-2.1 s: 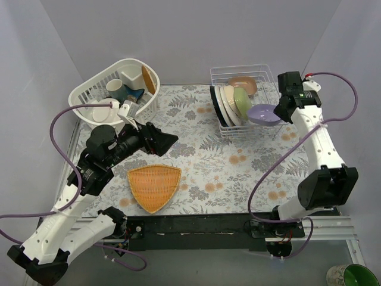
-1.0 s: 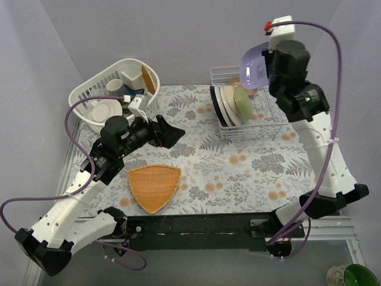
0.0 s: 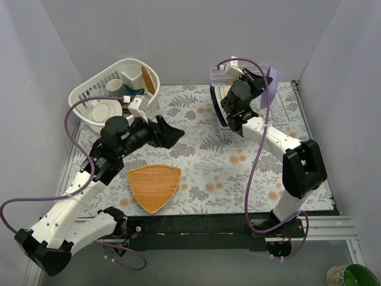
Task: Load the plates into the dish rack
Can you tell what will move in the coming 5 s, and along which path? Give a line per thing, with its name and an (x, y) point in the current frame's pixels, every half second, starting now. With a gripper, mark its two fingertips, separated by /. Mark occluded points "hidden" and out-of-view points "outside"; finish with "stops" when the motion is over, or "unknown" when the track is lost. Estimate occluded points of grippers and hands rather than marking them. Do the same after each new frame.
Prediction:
purple square plate: (269, 88) (264, 94) (259, 100) (256, 101) (254, 101) hidden (250, 102) stops
robot's right gripper: (271, 78)/(271, 78) (265, 87)/(265, 87) (259, 90)/(259, 90) (254, 90)/(254, 90) (248, 91)/(254, 86) (245, 90)/(252, 86) (251, 71)/(261, 69) (256, 70)/(265, 71) (262, 82)/(268, 84) (258, 85)/(264, 88) (256, 83)/(262, 85)

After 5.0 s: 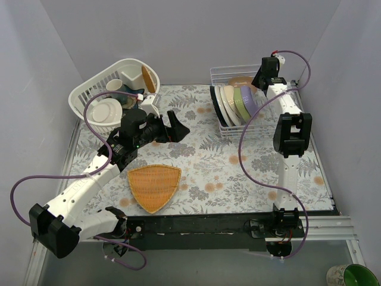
brown square plate: (243, 86) (243, 86) (243, 86) (243, 86) (243, 86) (243, 84) (244, 84) (246, 83) (250, 77) (249, 73) (248, 66)
robot's right gripper: (256, 82)/(261, 85) (254, 81)/(259, 83) (256, 82)/(261, 85) (256, 86)/(261, 89) (255, 91)/(258, 94) (257, 93)/(257, 93) (256, 93)/(256, 93) (259, 93)/(259, 93) (265, 84)/(265, 84) (262, 82)/(262, 82) (258, 75)/(258, 75)

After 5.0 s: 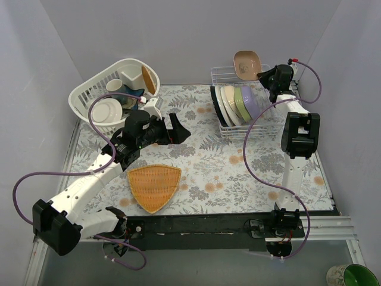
brown square plate: (248, 66) (241, 60) (220, 49) (231, 58) (237, 83) (231, 102) (227, 104) (223, 111) (220, 115) (217, 118) (215, 120)
robot's left gripper: (172, 133)/(190, 133) (171, 133)/(189, 133) (168, 132)/(186, 132) (167, 122)/(186, 122) (178, 107)/(194, 108) (190, 113)/(206, 114) (195, 117)/(211, 119) (193, 114)/(208, 117) (199, 118)/(212, 119) (203, 116)/(204, 116) (202, 116)/(204, 116)
robot's right gripper: (258, 75)/(258, 75) (251, 70)/(251, 70) (233, 56)/(233, 56) (248, 48)/(248, 48) (262, 86)/(262, 86) (249, 99)/(249, 99) (243, 102)/(243, 102) (244, 106)/(244, 106) (240, 109)/(240, 109) (236, 113)/(236, 113) (227, 115)/(237, 113)

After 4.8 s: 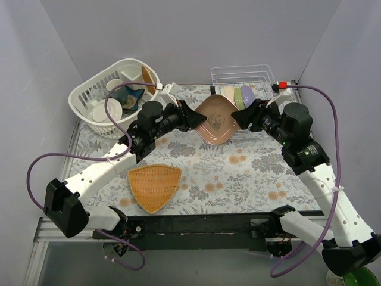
brown square plate: (217, 119) (213, 121) (206, 119) (208, 119) (211, 121) (221, 118) (235, 102) hidden (285, 79) hidden hidden
robot's left gripper: (203, 117)/(206, 117) (201, 117)/(203, 118) (196, 116)/(197, 116) (200, 116)/(202, 117) (199, 113)/(201, 114) (196, 108)/(202, 114) (181, 103)/(190, 112) (178, 112)/(191, 118) (179, 116)/(192, 121) stops
robot's right gripper: (232, 113)/(241, 112) (220, 118)/(229, 117) (220, 119)/(225, 116) (216, 124)/(221, 121) (217, 122)/(219, 121) (227, 113)/(229, 113) (261, 76)/(265, 76) (272, 78)/(276, 77) (288, 74)/(291, 74) (275, 85)/(278, 84) (272, 94)/(275, 93)

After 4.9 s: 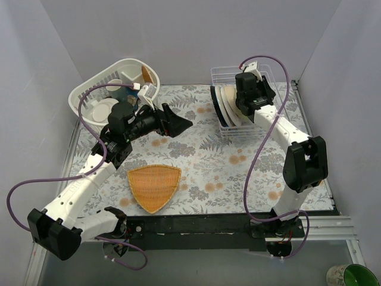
robot's right gripper: (271, 94)/(274, 93) (269, 94)/(272, 93) (267, 96)/(270, 95) (262, 98)/(267, 96) (257, 102)/(265, 98) (258, 98)/(267, 95) (258, 94)/(267, 91) (258, 89)/(268, 86) (254, 90)/(263, 88) (250, 87)/(260, 86) (237, 85)/(253, 82)

